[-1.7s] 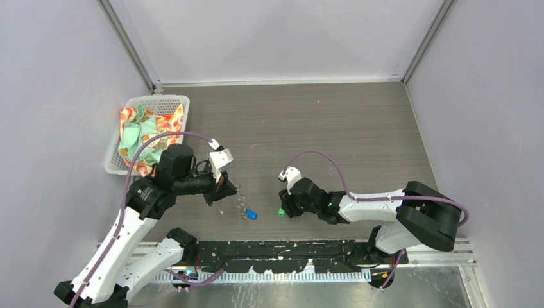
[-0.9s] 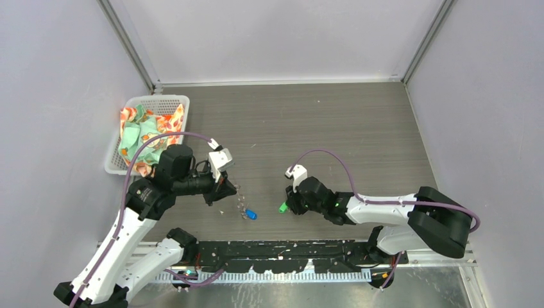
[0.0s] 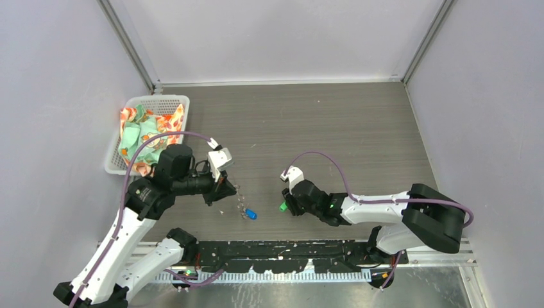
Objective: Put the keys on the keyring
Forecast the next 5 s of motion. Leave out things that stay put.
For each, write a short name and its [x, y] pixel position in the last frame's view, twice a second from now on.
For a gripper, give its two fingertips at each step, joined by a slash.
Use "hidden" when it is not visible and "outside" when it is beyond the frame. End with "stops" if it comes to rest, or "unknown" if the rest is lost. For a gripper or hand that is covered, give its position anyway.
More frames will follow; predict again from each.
green-tagged key: [284, 206] [284, 205] [285, 205] [285, 205] [285, 205] [285, 205] [285, 205] [285, 205] [279, 206] [252, 218] [245, 212]
robot's right gripper: [287, 203]/[292, 199] [287, 203]/[290, 201] [293, 200]/[293, 200] [286, 198]/[306, 187] [290, 204]/[309, 197] [288, 207]/[297, 203] [289, 204]/[293, 202] [290, 202]/[291, 202] [285, 200]/[285, 200] [258, 211]/[258, 211] [248, 204]/[248, 204]

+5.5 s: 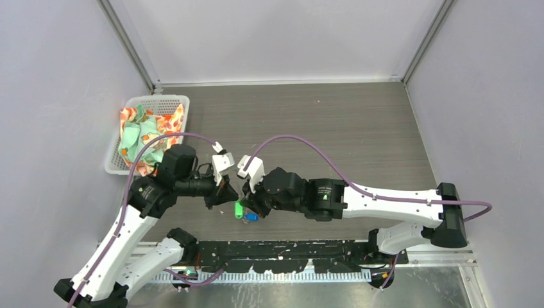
green-tagged key: [239, 209] [237, 208] [235, 206] [236, 205] [240, 205] [249, 197] hidden hidden hidden [296, 193] [296, 193]
robot's right gripper: [242, 202]/[242, 202] [240, 201]/[240, 201] [239, 198]/[239, 198] [240, 197]/[240, 197] [245, 198]/[245, 198] [258, 190]/[258, 190] [293, 193]/[293, 193] [302, 193]/[303, 192] [296, 198]/[302, 194] [303, 193]/[315, 191] [302, 194]/[309, 192]

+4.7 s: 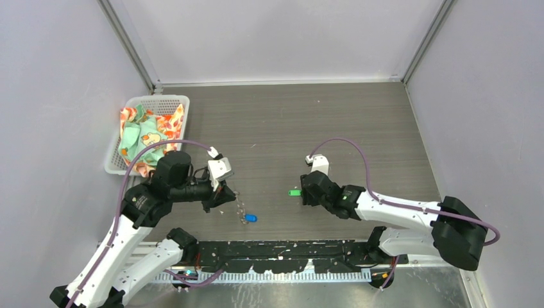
green-tagged key: [296, 193] [296, 193] [296, 193] [295, 191] hidden [262, 203] [256, 205] [249, 202] hidden hidden [245, 202]
robot's right gripper: [303, 194]/[312, 192] [303, 194]/[309, 193] [303, 191]/[307, 190] [303, 191]/[305, 191] [298, 192]/[298, 192] [275, 197]/[275, 197] [256, 197]/[256, 197] [251, 198]/[251, 198] [245, 196]/[245, 196] [244, 192]/[244, 192] [244, 192]/[244, 192]

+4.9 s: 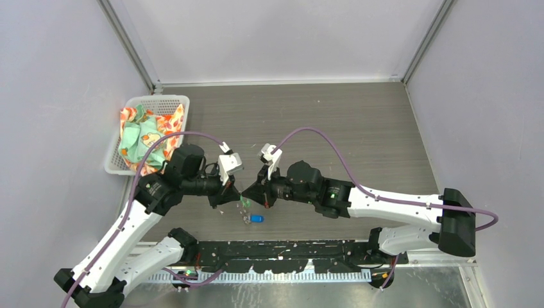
green-tagged key: [245, 202] [243, 201] [240, 199] [240, 194] [243, 198] [248, 200] [252, 200] [257, 201] [259, 201] [263, 203] [264, 204]
blue-tagged key: [256, 219] [256, 219] [256, 219] [253, 217] [252, 217] hidden hidden hidden hidden [269, 220] hidden
metal keyring: [244, 208] [244, 207] [243, 207] [241, 205] [242, 205] [246, 207] [250, 208] [254, 210] [256, 211] stops
robot's left gripper: [240, 196]/[241, 197] [240, 197]/[240, 197] [238, 196]/[238, 196] [237, 194]/[238, 195] [238, 193]/[238, 194] [245, 193]/[246, 194] [253, 193]/[253, 194] [255, 194]/[255, 195] stops
robot's right gripper: [244, 192]/[244, 192] [244, 189]/[244, 189] [243, 189]/[243, 189] [245, 190]/[245, 190] [243, 193]/[244, 192] [254, 195]/[262, 181] [255, 190]/[258, 178] [254, 195]/[255, 186] [254, 190]/[254, 190] [259, 193]/[259, 193] [258, 194]/[258, 194]

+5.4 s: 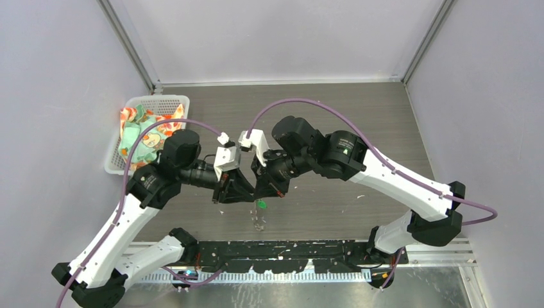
blue-tagged key: hidden hidden hidden hidden hidden [260, 207] hidden hidden hidden hidden [273, 231]
metal keyring: [258, 214] [259, 210] [261, 206] [259, 204] [256, 201] [256, 200] [258, 201] [261, 201] [262, 203] [262, 205] [261, 208]
robot's left gripper: [256, 192]/[255, 199] [253, 198]/[253, 198] [256, 189]/[256, 189] [258, 184]/[258, 185] [258, 186]/[258, 186] stops
robot's right gripper: [255, 196]/[255, 196] [252, 198]/[253, 194] [265, 200]/[269, 183] [263, 195]/[265, 187] [265, 192]/[269, 182] [259, 195]/[262, 186] [261, 191]/[262, 189] [262, 202]/[264, 196] [269, 193]/[273, 174] [259, 188]/[260, 183] [258, 190]/[259, 187]

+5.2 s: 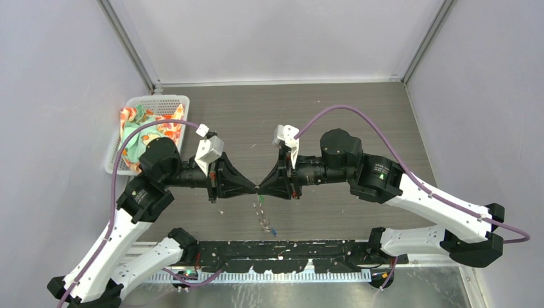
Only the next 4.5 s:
green-tagged key: [261, 199] [271, 200] [265, 203] [262, 204] [263, 202] [264, 197] [267, 187] [266, 190] [264, 194] [262, 198]
blue-tagged key: [273, 231] hidden [251, 205] hidden hidden [271, 231] hidden [277, 227] [275, 227] [272, 227]
metal keyring: [261, 209] [259, 208] [258, 211] [263, 216] [262, 213] [263, 207] [267, 198] [268, 204] [267, 208] [265, 210]
robot's left gripper: [257, 188]/[257, 189] [255, 184]/[255, 196] [255, 189]/[254, 198] [255, 192]/[254, 199] [255, 196]/[255, 197] [259, 189]/[259, 189] [262, 183]/[262, 184] [260, 186]/[260, 187] [260, 187]/[260, 188] [259, 183]/[258, 196]
robot's right gripper: [258, 190]/[258, 187] [264, 190]/[264, 190] [261, 195]/[261, 195] [257, 195]/[257, 195] [255, 197]/[256, 193] [277, 196]/[281, 183] [267, 193]/[269, 186] [272, 187]/[276, 174] [262, 186]/[262, 184] [261, 188]/[261, 188]

